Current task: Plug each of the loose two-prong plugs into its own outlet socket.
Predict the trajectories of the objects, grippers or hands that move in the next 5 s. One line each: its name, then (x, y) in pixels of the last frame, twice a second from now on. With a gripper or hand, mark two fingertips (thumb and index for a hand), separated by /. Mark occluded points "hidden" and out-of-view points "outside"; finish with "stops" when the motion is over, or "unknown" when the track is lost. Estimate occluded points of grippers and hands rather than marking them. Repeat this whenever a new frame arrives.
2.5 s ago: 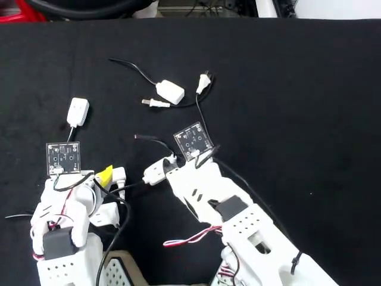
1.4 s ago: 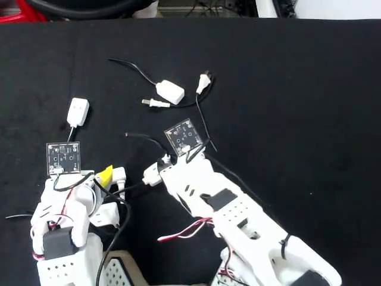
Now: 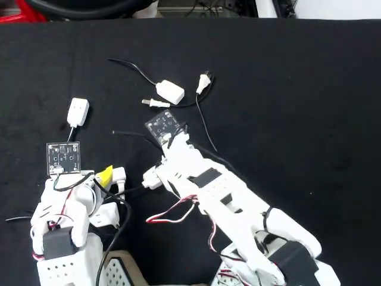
white outlet socket: (156, 176) (158, 175) (160, 174) (158, 175) (157, 174) (136, 153) (101, 125) (118, 124) (121, 121) (117, 116) hidden
white two-prong plug: (164, 164) (167, 165) (168, 166) (167, 164) hidden hidden hidden (129, 114) hidden hidden hidden
left gripper: (89, 174)/(112, 166) (117, 175)/(139, 177) (144, 175)/(161, 185) (156, 170)/(171, 186) (156, 167)/(169, 180) (136, 146)/(147, 156) (99, 119)/(111, 126) (113, 99)/(138, 98) (119, 84)/(147, 80) (120, 71)/(147, 64) (127, 69)/(148, 63)
right gripper: (158, 166)/(171, 161) (184, 160)/(201, 153) (222, 151)/(242, 145) (250, 145)/(268, 142) (253, 145)/(271, 141) (253, 144)/(271, 141) (253, 145)/(271, 142) (252, 146)/(270, 143) (252, 149)/(270, 146) (253, 152)/(271, 149) (253, 154)/(271, 150)
human hand: outside outside outside outside outside outside outside outside outside (95, 261)/(102, 232) (111, 272)/(98, 246)

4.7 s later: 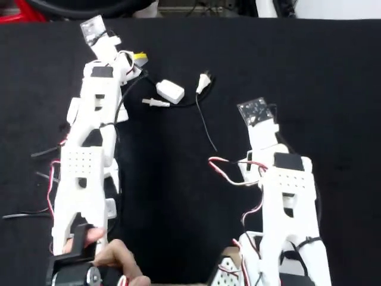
white outlet socket: (115, 114) hidden (115, 116) (111, 110) (106, 112) hidden hidden hidden (100, 131) stops
white two-prong plug: hidden hidden (124, 117) (120, 114) (115, 118) hidden hidden hidden hidden hidden hidden
white outlet socket: (170, 92) (170, 92) (154, 97) (142, 98) (121, 101) (113, 112) (118, 126) (123, 139) (128, 150) (134, 151) (139, 153)
left gripper: (120, 66)/(146, 57) (131, 71)/(149, 67) (125, 83)/(131, 85) (112, 87)/(117, 88) (100, 87)/(106, 88) (98, 108)/(112, 111) (106, 140)/(133, 148) (113, 151)/(141, 158) (120, 156)/(145, 161) (126, 155)/(146, 162) (131, 155)/(147, 164)
human hand: (95, 261)/(102, 232) (122, 280)/(95, 255) outside outside outside outside outside outside outside outside outside

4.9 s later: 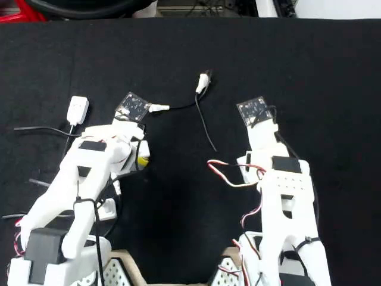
white outlet socket: (138, 151) (145, 158) (152, 159) (156, 157) (154, 161) (154, 166) (154, 166) (155, 167) (154, 168) (152, 170) (150, 173)
left gripper: (131, 154)/(147, 163) (133, 160)/(146, 168) (138, 171)/(148, 177) (139, 179)/(157, 187) (134, 173)/(164, 181) (139, 162)/(163, 164) (142, 165)/(165, 169) (144, 167)/(167, 173) (145, 168)/(168, 175) (144, 168)/(167, 174) (143, 170)/(163, 177)

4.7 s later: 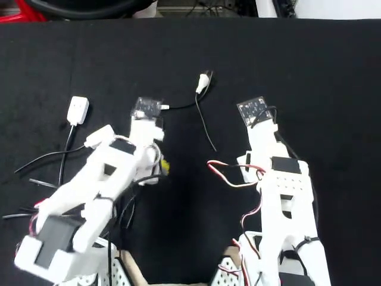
white outlet socket: (151, 171) (149, 175) (151, 182) (156, 186) (155, 178) (150, 176) stops
white two-prong plug: (204, 83) (204, 83) (204, 83) (204, 83) (204, 83) (204, 83) (204, 83) hidden (204, 83) (204, 92) (205, 140)
left gripper: (144, 168)/(167, 173) (143, 172)/(161, 179) (145, 176)/(162, 185) (148, 179)/(168, 187) (136, 167)/(161, 173) (120, 171)/(146, 177) (107, 178)/(131, 183) (104, 188)/(123, 189) (107, 191)/(124, 193) stops
right gripper: (253, 155)/(271, 151) (253, 155)/(271, 151) (253, 155)/(271, 151) (253, 155)/(271, 151) (250, 154)/(268, 150) (234, 151)/(252, 145) (217, 140)/(235, 132) (202, 128)/(219, 119) (200, 129)/(213, 123) (209, 134)/(215, 131) (239, 162)/(244, 159)

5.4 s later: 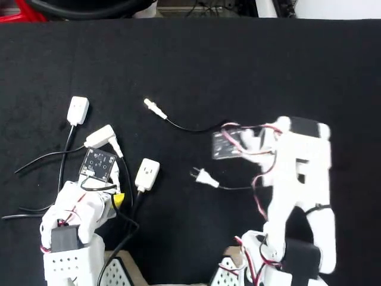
white two-prong plug: (205, 178) (206, 176) (207, 174) (206, 177) (209, 181) (225, 181) (231, 166) (231, 166) (230, 166) (230, 166) (235, 172)
right gripper: (262, 185)/(267, 182) (258, 182)/(263, 181) (254, 179)/(259, 180) (259, 179)/(264, 181) (260, 175)/(266, 177) (258, 149)/(264, 150) (240, 133)/(247, 132) (236, 146)/(250, 147) (233, 155)/(250, 156) (231, 161)/(248, 162) (234, 163)/(252, 159)

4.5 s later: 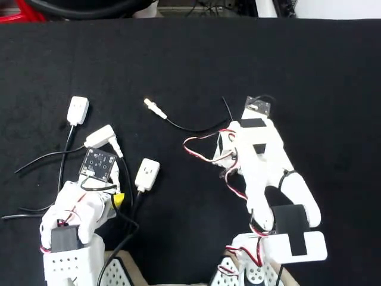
white two-prong plug: (230, 166) (235, 172) (238, 183) (239, 187) (237, 187) (234, 188) (232, 183) (232, 179) hidden hidden hidden
white two-prong plug: (155, 109) (152, 109) (151, 108) (151, 108) (151, 108) (151, 108) (145, 109) (140, 108) (142, 107) stops
left gripper: (108, 192)/(124, 194) (108, 192)/(124, 194) (108, 192)/(124, 194) (108, 192)/(124, 194) (108, 192)/(124, 194) (108, 192)/(124, 194) (108, 192)/(124, 194) (112, 180)/(131, 186) (120, 152)/(147, 164) (109, 142)/(141, 152) (86, 153)/(118, 153)
right gripper: (231, 161)/(248, 162) (234, 163)/(252, 159) (234, 173)/(252, 168) (232, 177)/(249, 174) (231, 179)/(246, 176) (228, 181)/(242, 179) (226, 176)/(239, 174) (212, 170)/(224, 167) (178, 166)/(189, 160) (154, 167)/(164, 160) (148, 173)/(157, 165)

